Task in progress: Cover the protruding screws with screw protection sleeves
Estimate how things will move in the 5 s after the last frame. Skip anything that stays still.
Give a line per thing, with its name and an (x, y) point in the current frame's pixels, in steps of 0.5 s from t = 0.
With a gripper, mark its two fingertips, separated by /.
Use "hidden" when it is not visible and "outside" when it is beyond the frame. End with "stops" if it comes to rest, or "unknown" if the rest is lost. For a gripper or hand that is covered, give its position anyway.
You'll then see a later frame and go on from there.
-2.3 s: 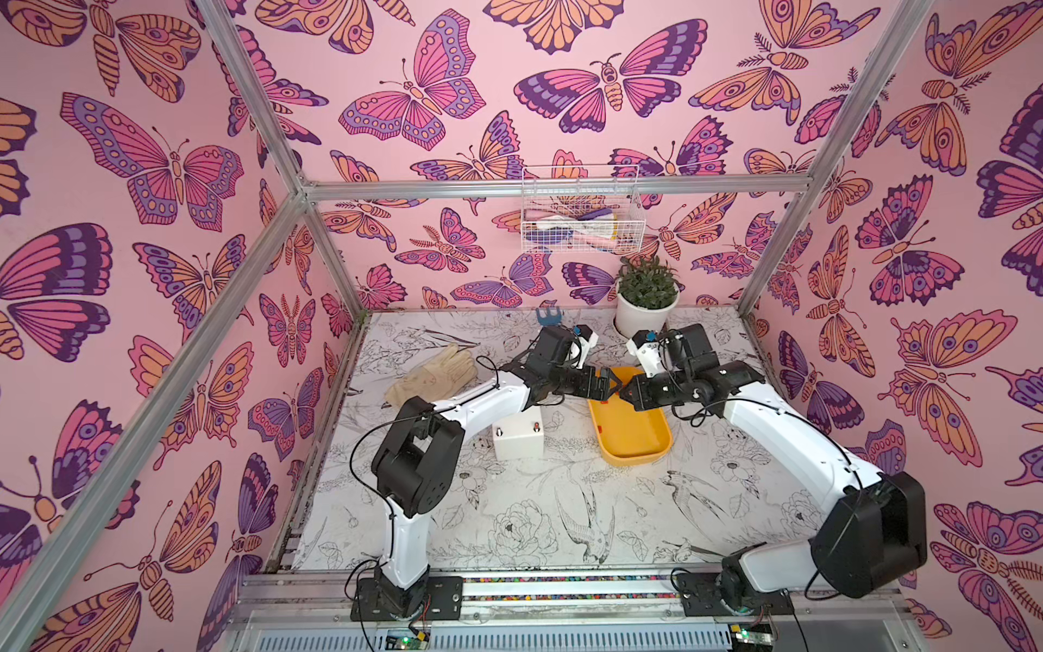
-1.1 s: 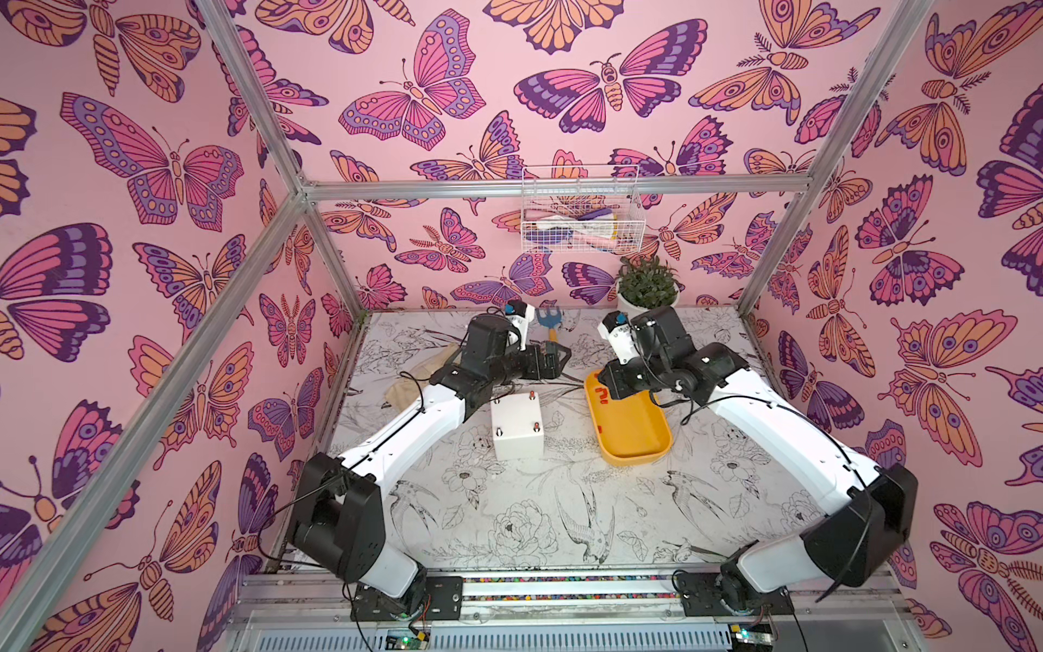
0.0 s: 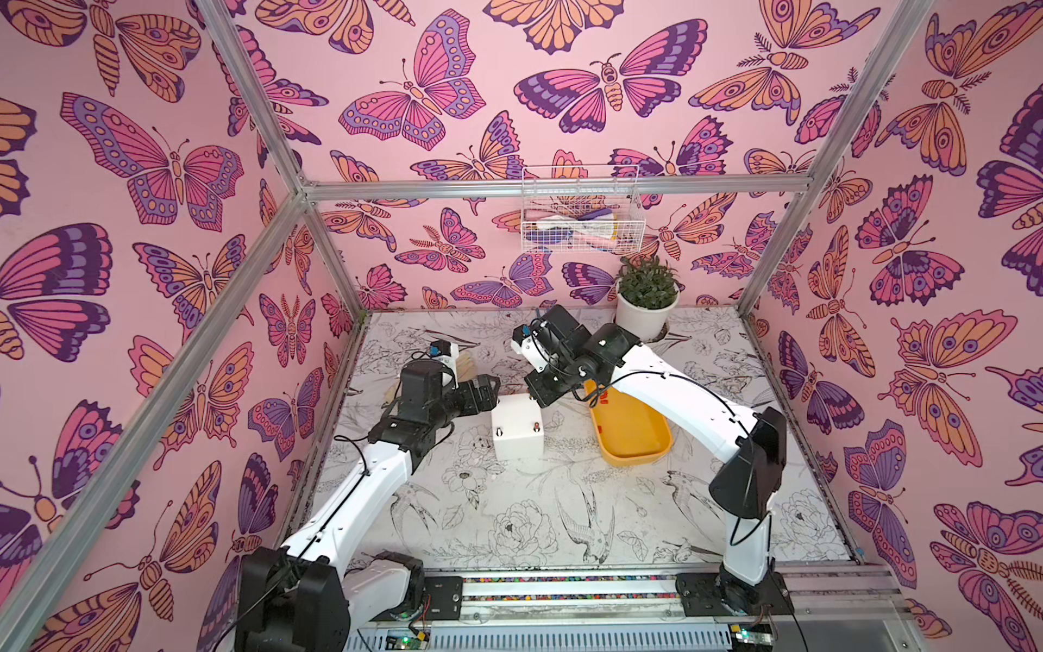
robot's right gripper: (530, 393)/(531, 392) (519, 391)/(521, 390) (511, 392)/(513, 391) (506, 396)/(507, 395) (504, 398)/(505, 397) (504, 398)/(505, 398) (510, 410)/(511, 409) (504, 417)/(506, 416) (503, 422)/(504, 420) stops

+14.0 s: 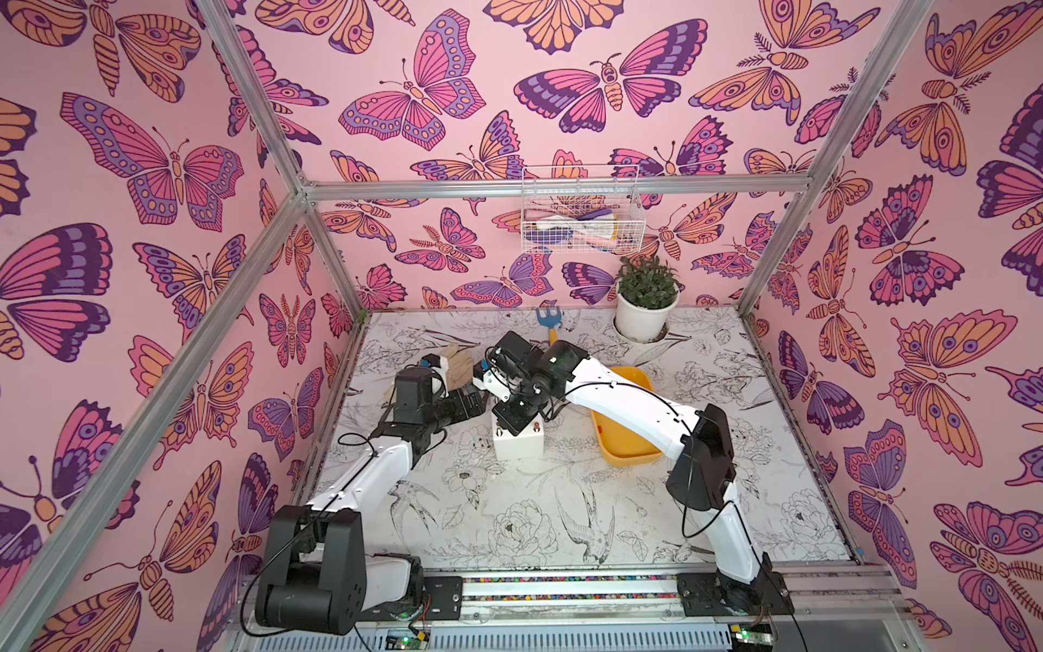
robot's left gripper: (456, 401)/(488, 391) (456, 401)/(488, 391) (455, 402)/(487, 391) (451, 408)/(483, 397) stops
robot's right gripper: (501, 427)/(502, 425) (502, 425)/(503, 423) (503, 431)/(505, 429) (503, 431)/(504, 430) (500, 431)/(502, 429) (497, 428)/(499, 427) (495, 426)/(497, 425) (493, 425)/(494, 423) (490, 427)/(496, 422) (492, 423)/(500, 415) (526, 395)/(531, 392)

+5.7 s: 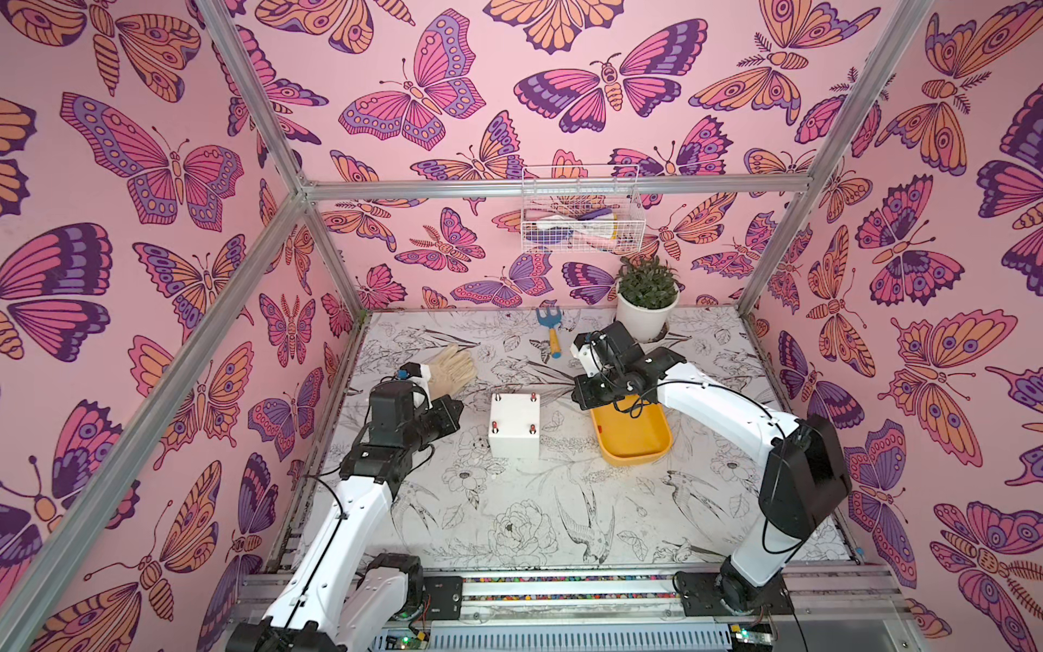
robot's left gripper: (461, 405)/(462, 404) (484, 415)/(485, 415) stops

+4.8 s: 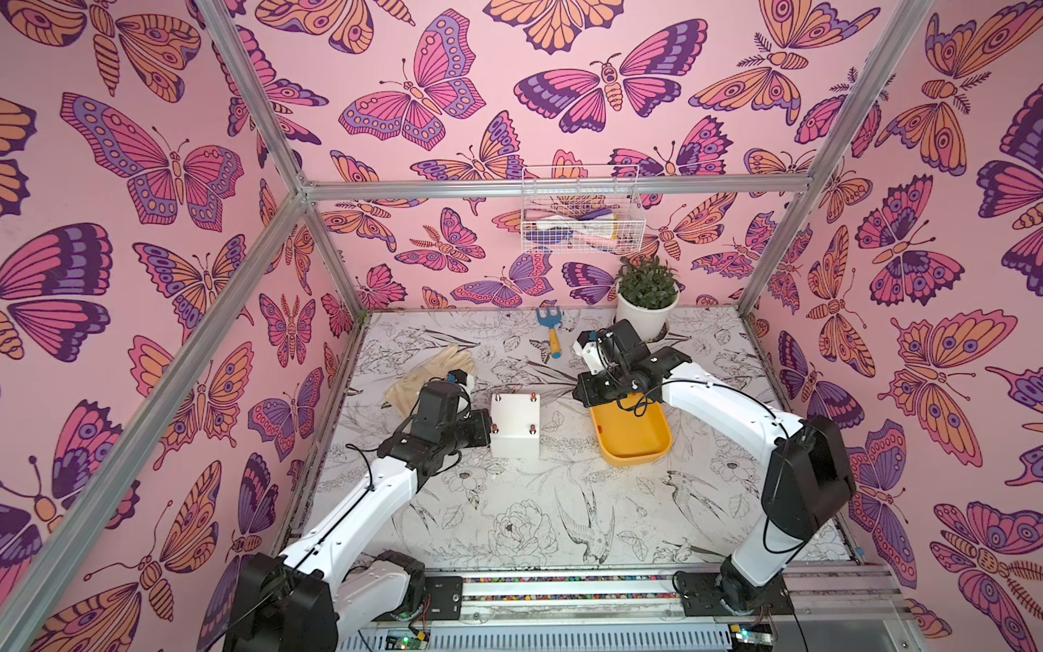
white box with screws: (515, 425) (515, 425) (515, 425) (515, 425) (515, 425) (515, 425) (515, 425) (515, 426) (520, 435) (527, 448) (530, 453)
robot's left gripper: (490, 421)/(491, 420) (494, 421)/(495, 421) (496, 423)/(496, 423) (496, 422)/(497, 422) (479, 381)/(492, 378) (479, 383)/(504, 371) (490, 386)/(508, 376) (497, 394)/(513, 386) (503, 402)/(519, 394) (507, 417)/(524, 409) (507, 407)/(529, 398)
robot's right gripper: (573, 395)/(576, 395) (572, 396)/(576, 395) (572, 396)/(576, 395) (572, 396)/(576, 395) (575, 391)/(579, 390) (577, 392)/(581, 391) (580, 388)/(585, 388) (581, 386)/(586, 385) (582, 387)/(586, 386) (586, 384)/(590, 383) (596, 381)/(603, 379)

